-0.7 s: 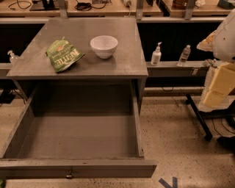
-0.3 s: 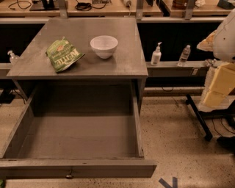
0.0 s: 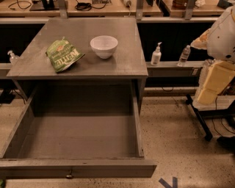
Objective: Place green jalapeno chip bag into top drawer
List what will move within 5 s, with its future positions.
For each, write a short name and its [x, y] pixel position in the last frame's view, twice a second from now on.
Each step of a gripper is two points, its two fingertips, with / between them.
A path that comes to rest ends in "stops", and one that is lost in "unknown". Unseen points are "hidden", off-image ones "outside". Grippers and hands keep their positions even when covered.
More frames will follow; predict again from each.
green jalapeno chip bag: [64, 55] [64, 55] [64, 55] [64, 55] [64, 55] [64, 55] [64, 55] [64, 55] [64, 55] [65, 54] [66, 51]
robot gripper with yellow fingers: [197, 107]/[191, 45] [165, 80]/[157, 28] [126, 59]/[123, 19] [92, 44]/[95, 16] [69, 36]/[80, 15] [68, 39]/[78, 19] [66, 42]/[76, 23] [63, 47]/[71, 29] [61, 53]/[68, 37] [62, 56]/[66, 45] [66, 53]/[68, 46]

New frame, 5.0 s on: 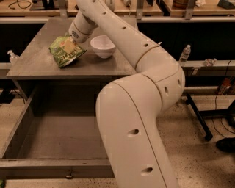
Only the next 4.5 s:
green jalapeno chip bag: [66, 51] [65, 47] [64, 43] [61, 53] [61, 76] [55, 89] [49, 101] [46, 113] [47, 120] [48, 125]
robot gripper with yellow fingers: [66, 53]/[68, 46] [66, 47]/[67, 42] [65, 42]/[67, 39] [63, 52]/[64, 49] [62, 76]/[63, 72] [57, 88]/[59, 83] [52, 100]/[54, 95] [49, 112]/[51, 106] [50, 119]/[52, 113] [50, 123]/[52, 117]

